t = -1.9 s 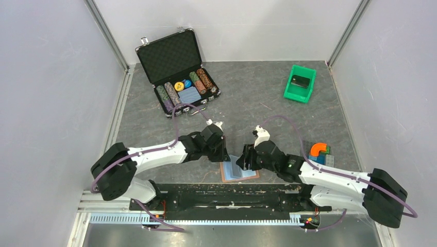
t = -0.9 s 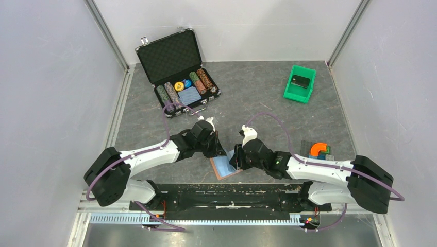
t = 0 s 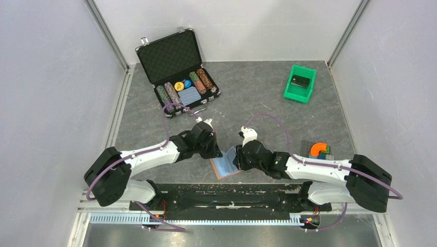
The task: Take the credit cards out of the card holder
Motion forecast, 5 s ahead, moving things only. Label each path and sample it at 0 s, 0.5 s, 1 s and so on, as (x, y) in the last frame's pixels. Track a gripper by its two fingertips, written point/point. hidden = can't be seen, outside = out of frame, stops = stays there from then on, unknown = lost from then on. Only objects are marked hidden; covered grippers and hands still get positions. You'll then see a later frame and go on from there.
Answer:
robot's left gripper: (221, 155)/(221, 155) (213, 153)/(217, 152) (213, 151)/(222, 150) (217, 151)/(226, 150) (218, 152)/(226, 151) (219, 153)/(228, 152) (220, 153)/(229, 152) (219, 153)/(227, 153) (213, 155)/(222, 154) (221, 154)/(229, 153) (225, 157)/(232, 156)
robot's right gripper: (234, 161)/(238, 160) (230, 161)/(234, 160) (229, 160)/(233, 159) (229, 158)/(230, 158) (229, 159)/(231, 158) (229, 159)/(232, 158) (229, 159)/(232, 158) (230, 159)/(235, 158) (235, 157)/(240, 156) (239, 154)/(242, 153) (240, 160)/(243, 160)

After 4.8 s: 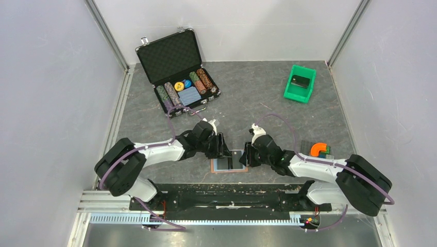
black credit card: (237, 160) (237, 160) (236, 160) (236, 160) (234, 160) (228, 160) (223, 160) stops
robot's left gripper: (224, 156)/(231, 155) (226, 158)/(233, 157) (231, 159)/(236, 158) (232, 160)/(232, 160) (229, 158)/(229, 158) (225, 158)/(225, 158) (220, 159)/(220, 159) (219, 159)/(219, 159) (220, 158)/(220, 158) (220, 159)/(224, 158) (217, 158)/(220, 157)
robot's right gripper: (240, 160)/(243, 159) (240, 160)/(242, 160) (241, 160)/(243, 160) (241, 160)/(243, 160) (241, 160)/(243, 160) (242, 160)/(243, 160) (235, 159)/(241, 157) (230, 160)/(235, 159) (229, 163)/(232, 163) stops

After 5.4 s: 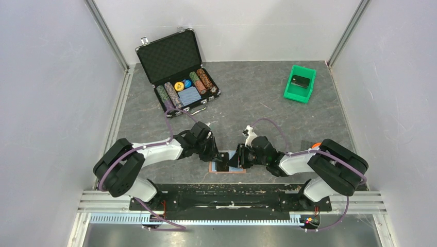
robot's left gripper: (220, 160)/(221, 160) (221, 161)/(222, 161) (216, 159)/(217, 159) (214, 162)/(214, 162) (216, 162)/(216, 162) (213, 163)/(214, 163) (211, 163)/(213, 163) (211, 140)/(222, 141) (217, 149)/(225, 151) (226, 156)/(226, 156) (224, 145)/(224, 145)
robot's right gripper: (227, 164)/(230, 163) (225, 163)/(228, 163) (226, 163)/(229, 163) (226, 163)/(229, 163) (227, 162)/(228, 162) (231, 158)/(232, 158) (232, 156)/(232, 156) (232, 157)/(232, 157) (231, 161)/(231, 161) (232, 164)/(232, 164) (238, 145)/(242, 140)

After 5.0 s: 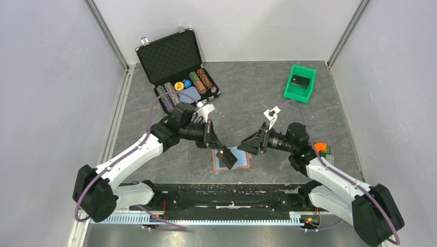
black credit card: (227, 158) (231, 135) (230, 131) (230, 131) (236, 122) (262, 89) (292, 82) (300, 79) stops
robot's left gripper: (224, 148)/(224, 148) (224, 129)/(224, 129) (222, 125)/(222, 125) (222, 126)/(222, 126) (217, 133)/(224, 128) (197, 130)/(213, 130) (180, 132)/(198, 135) (175, 130)/(194, 132) stops
robot's right gripper: (238, 147)/(241, 142) (241, 140)/(242, 138) (241, 137)/(242, 136) (238, 136)/(238, 136) (241, 130)/(241, 130) (274, 89)/(274, 89) (307, 79)/(307, 79) (303, 77)/(303, 77) (302, 76)/(302, 76) (304, 75)/(305, 76) (307, 68)/(309, 70)

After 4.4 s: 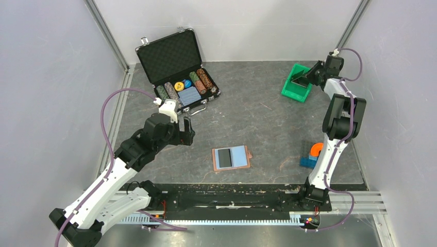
robot's left gripper: (174, 130)/(193, 132) (174, 130)/(193, 132) (173, 130)/(193, 132) (173, 130)/(192, 132) (173, 130)/(192, 132) (173, 130)/(192, 132) (173, 132)/(193, 134) (179, 140)/(198, 142) (179, 142)/(198, 142) (181, 147)/(199, 146) (204, 155)/(209, 154)
robot's right gripper: (304, 75)/(305, 76) (307, 68)/(309, 70) (303, 73)/(305, 75) (305, 75)/(305, 75) (308, 74)/(308, 74) (310, 73)/(312, 75) (311, 69)/(314, 72) (268, 98)/(273, 100) (239, 147)/(244, 146) (229, 155)/(236, 153) (229, 152)/(233, 151)

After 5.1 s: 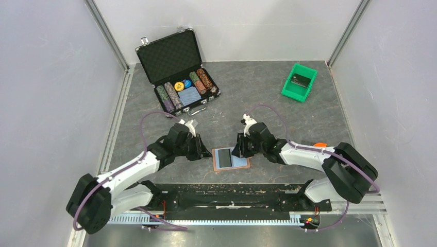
black credit card: (225, 158) (226, 158) (227, 158) (228, 158) (229, 158) stops
robot's left gripper: (210, 156)/(211, 155) (217, 156)/(217, 156) (220, 159)/(220, 159) (221, 160)/(221, 160) (222, 160)/(222, 160) (222, 160)/(222, 160) (222, 160)/(222, 160) (217, 160)/(219, 159) (221, 157)/(224, 156) (220, 156)/(226, 155) (222, 151)/(225, 151)
robot's right gripper: (232, 153)/(235, 152) (232, 155)/(235, 154) (231, 156)/(233, 155) (233, 156)/(235, 156) (235, 158)/(235, 158) (239, 157)/(239, 157) (242, 155)/(242, 155) (247, 153)/(247, 153) (242, 150)/(244, 150) (237, 153)/(240, 152) (236, 154)/(239, 154)

